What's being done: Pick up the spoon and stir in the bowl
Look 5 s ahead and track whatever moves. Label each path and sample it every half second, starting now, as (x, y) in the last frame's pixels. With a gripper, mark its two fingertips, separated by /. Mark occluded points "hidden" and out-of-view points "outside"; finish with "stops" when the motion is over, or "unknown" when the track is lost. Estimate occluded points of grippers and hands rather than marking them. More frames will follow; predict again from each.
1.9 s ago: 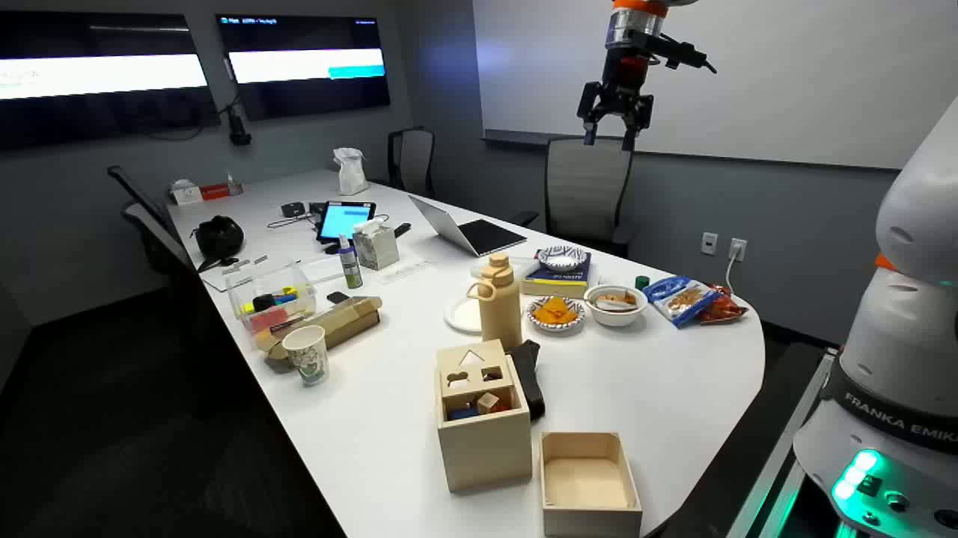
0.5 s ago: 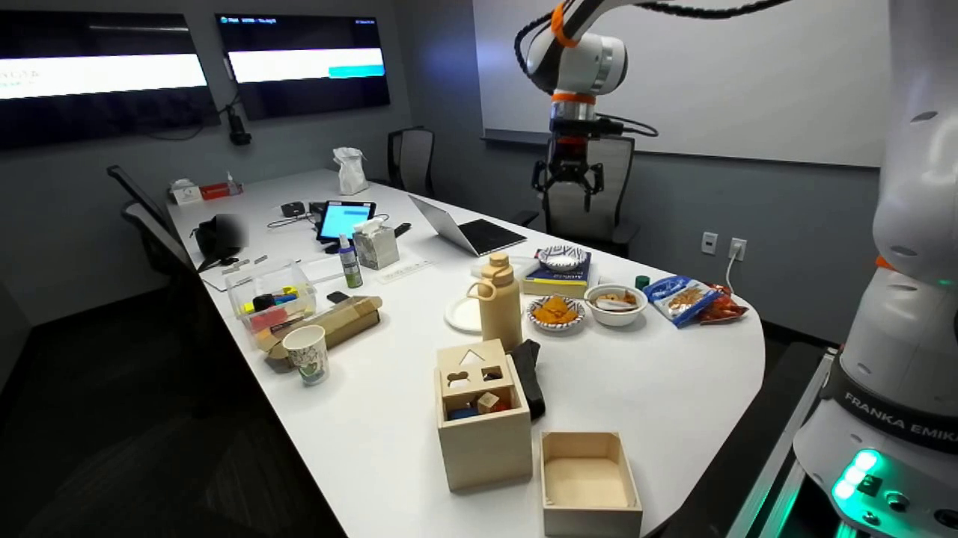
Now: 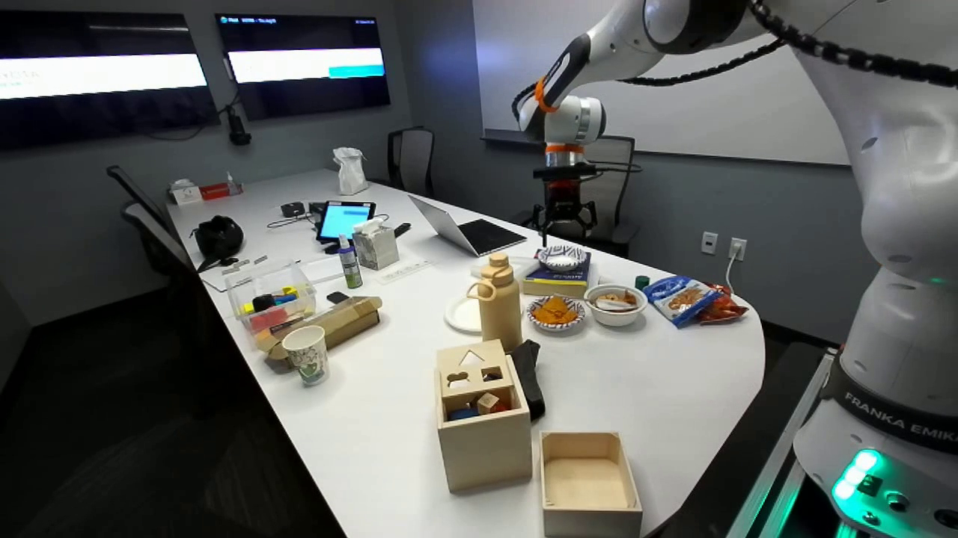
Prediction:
metal serving spoon: (602, 302) (602, 302) (602, 302) (602, 302) (602, 302) (602, 302) (601, 303) (597, 298) (593, 291) (590, 282) (584, 275)
gripper: (584, 246)/(548, 248) (583, 266)/(550, 271) (580, 281)/(552, 287) (573, 285)/(549, 287) (572, 293)/(549, 296) (578, 297)/(557, 302) (572, 302)/(563, 305) (568, 303)/(567, 304) (566, 285)/(565, 286) (569, 263)/(568, 262) (569, 261)/(567, 260)

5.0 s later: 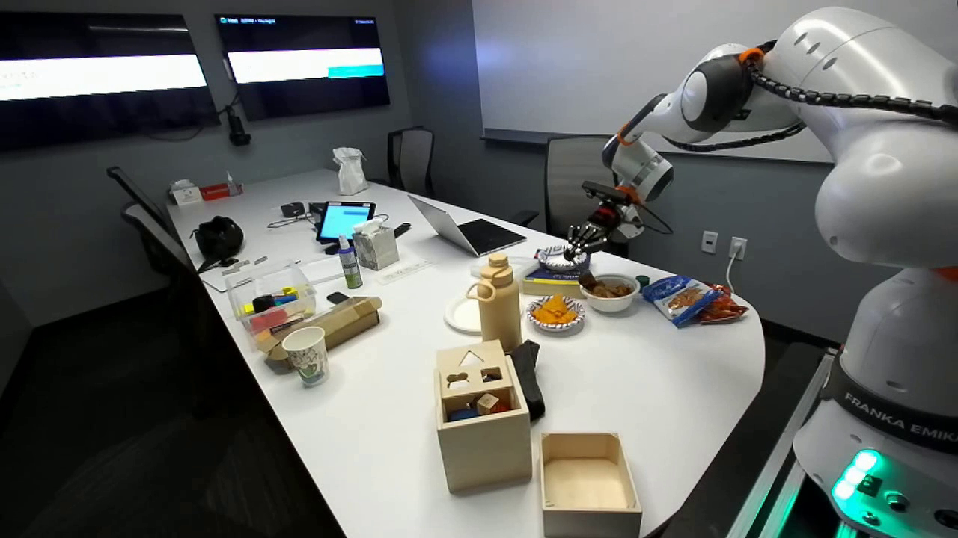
metal serving spoon: (584, 275) (593, 279) (596, 278) (596, 277) (600, 282) stops
white bowl with snacks: (609, 293) (619, 298) (626, 302) (627, 303) stops
gripper: (569, 261)/(567, 260) (577, 263)/(576, 262) (583, 259)/(581, 259) (580, 257)/(579, 256) (583, 267)/(582, 268) (576, 271)/(575, 271) (576, 268)/(575, 268) (588, 266)/(586, 266) (588, 273)/(587, 273) (578, 272)/(577, 272) (580, 269)/(578, 269)

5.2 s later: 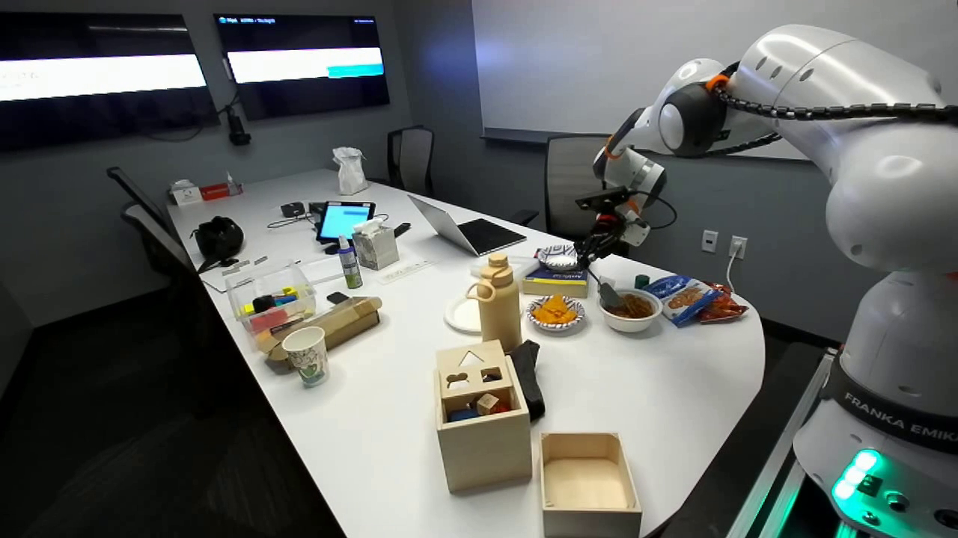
metal serving spoon: (602, 287) (614, 290) (611, 287) (602, 287) (608, 288) (617, 288) (610, 276) (600, 262) (594, 269) (602, 277) (609, 282)
gripper: (584, 268)/(583, 268) (591, 270)/(589, 271) (584, 276)/(583, 276) (581, 273)/(580, 273) (594, 271)/(592, 271) (598, 274)/(597, 274) (589, 261)/(588, 261) (586, 244)/(585, 244) (582, 252)/(581, 252) (591, 263)/(590, 262) (593, 264)/(591, 264)

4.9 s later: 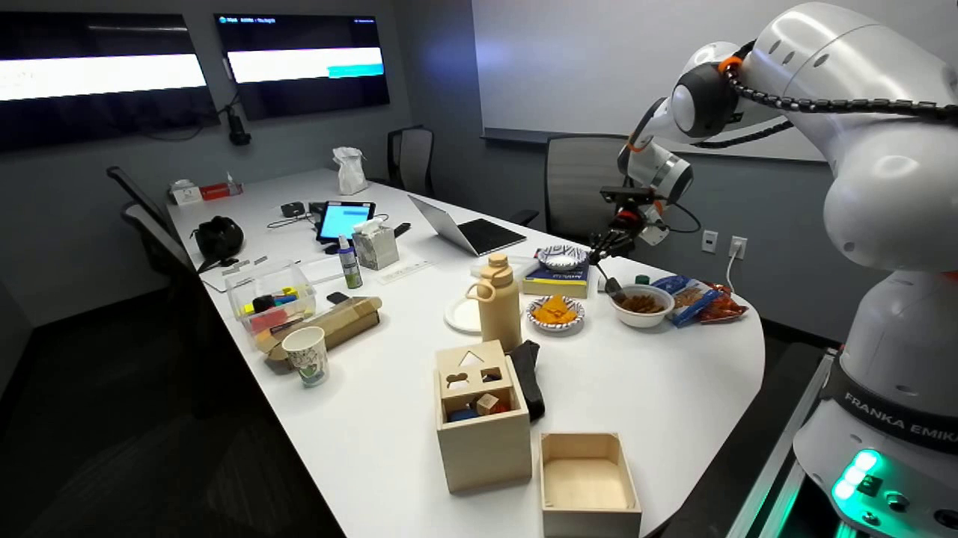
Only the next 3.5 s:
metal serving spoon: (609, 282) (610, 282) (611, 281) (618, 284) (623, 289) (627, 294) (610, 308) (596, 318)
gripper: (594, 264)/(592, 264) (587, 259)/(586, 259) (586, 261)/(585, 261) (590, 264)/(589, 264) (595, 275)/(594, 275) (601, 281)/(599, 281) (600, 286)/(595, 287) (605, 283)/(585, 288)

